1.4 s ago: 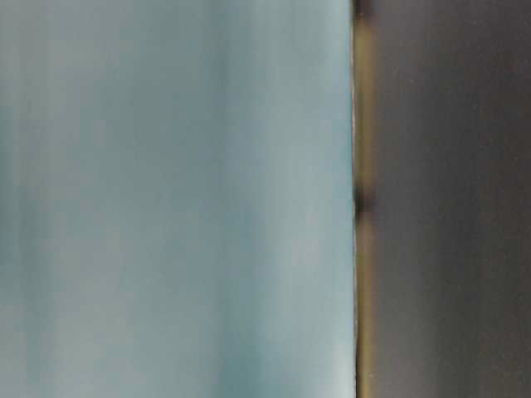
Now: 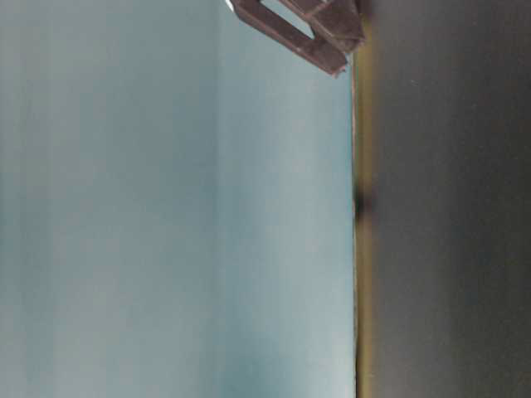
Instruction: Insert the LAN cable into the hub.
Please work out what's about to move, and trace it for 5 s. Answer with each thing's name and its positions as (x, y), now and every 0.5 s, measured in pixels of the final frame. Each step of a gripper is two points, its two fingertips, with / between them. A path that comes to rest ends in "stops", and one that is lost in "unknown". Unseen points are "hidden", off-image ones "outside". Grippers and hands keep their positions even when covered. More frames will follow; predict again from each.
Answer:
blue LAN cable: hidden hidden hidden hidden hidden hidden hidden hidden (519, 141) (483, 118) (474, 108)
grey USB hub: hidden hidden hidden hidden hidden (455, 336) (445, 332) (431, 328) (417, 323) (436, 315) (450, 308)
left gripper: outside outside (525, 358)/(529, 366) (518, 362)/(526, 370) (480, 359)/(503, 367) (442, 356)/(481, 364) (423, 350)/(464, 358) (409, 343)/(448, 352) (395, 336)/(432, 346) (414, 324)/(452, 334) (429, 315)/(468, 325)
right gripper: (341, 71)/(360, 44) (350, 77)/(371, 52) (352, 76)/(371, 51) (360, 78)/(378, 56) (394, 96)/(420, 76) (428, 115)/(463, 96) (457, 121)/(488, 106) (483, 123)/(509, 114) (510, 126)/(529, 122) (467, 152)/(491, 150) (453, 164)/(480, 163)

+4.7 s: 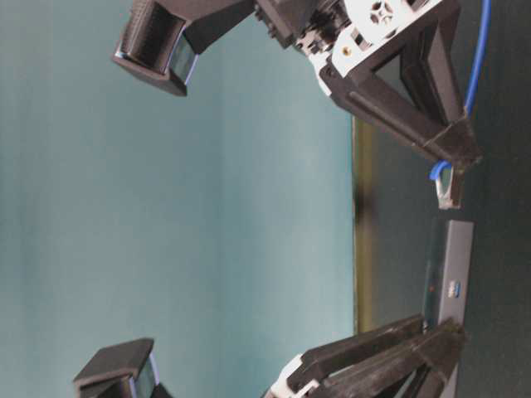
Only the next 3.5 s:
blue LAN cable: (468, 108) (478, 108) (486, 108) (500, 109) (513, 125) (517, 132) (516, 129) hidden
grey USB hub: (444, 312) (455, 305) (455, 305) (466, 300) (479, 299) (485, 300) (489, 301) hidden
left gripper: (422, 319)/(460, 329) (434, 312)/(474, 322) (434, 311)/(475, 320) (445, 300)/(486, 310) (457, 297)/(497, 307) (462, 296)/(503, 307) (466, 299)/(509, 312) (494, 333)/(526, 364)
right gripper: (448, 163)/(475, 163) (457, 165)/(484, 164) (465, 169)/(491, 167) (476, 169)/(504, 169) (490, 177)/(518, 177) (495, 179)/(524, 179) (495, 181)/(524, 181) (499, 150)/(529, 143)

